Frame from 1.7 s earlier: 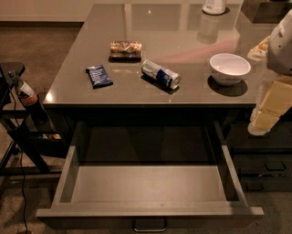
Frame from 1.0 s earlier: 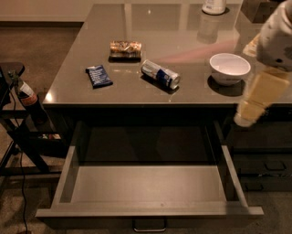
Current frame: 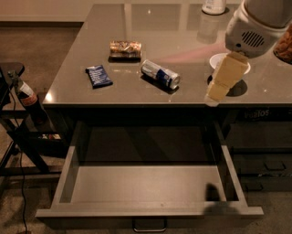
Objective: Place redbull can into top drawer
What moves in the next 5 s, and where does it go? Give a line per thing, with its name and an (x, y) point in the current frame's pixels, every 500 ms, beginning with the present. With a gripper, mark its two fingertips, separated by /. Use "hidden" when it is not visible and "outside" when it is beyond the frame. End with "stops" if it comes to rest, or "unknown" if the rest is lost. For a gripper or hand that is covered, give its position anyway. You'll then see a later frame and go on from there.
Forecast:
robot gripper: (211, 103)/(228, 48) (189, 98)/(208, 49) (176, 94)/(195, 50) (168, 89)/(186, 51) (160, 85)/(178, 52) (156, 86)/(173, 56) (154, 87)/(171, 60) (153, 89)/(170, 64) (153, 90)/(170, 65) (157, 87)/(168, 69) (161, 83)/(167, 72)

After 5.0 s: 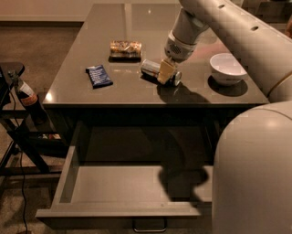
silver and blue Red Bull can: (161, 73) (160, 73) (164, 75) (168, 80) (173, 87) (176, 96) (177, 111) (176, 120) (171, 148) (167, 161) (162, 164)
robot gripper: (161, 83)/(167, 72) (160, 83)/(166, 73) (163, 85)/(169, 74) (168, 90)/(175, 78) (172, 99)/(180, 85) (176, 108)/(183, 94) (176, 124)/(184, 109) (174, 133)/(182, 118) (169, 160)/(177, 147) (166, 172)/(174, 159) (161, 175)/(169, 162)

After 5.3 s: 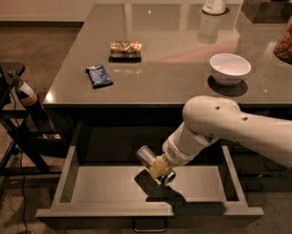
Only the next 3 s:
silver and blue Red Bull can: (156, 165) (151, 167) (146, 170) (144, 172) stops
robot gripper: (153, 176)/(162, 164) (147, 178)/(157, 166) (142, 181)/(152, 169) (140, 183)/(150, 171) (139, 184)/(150, 171) stops

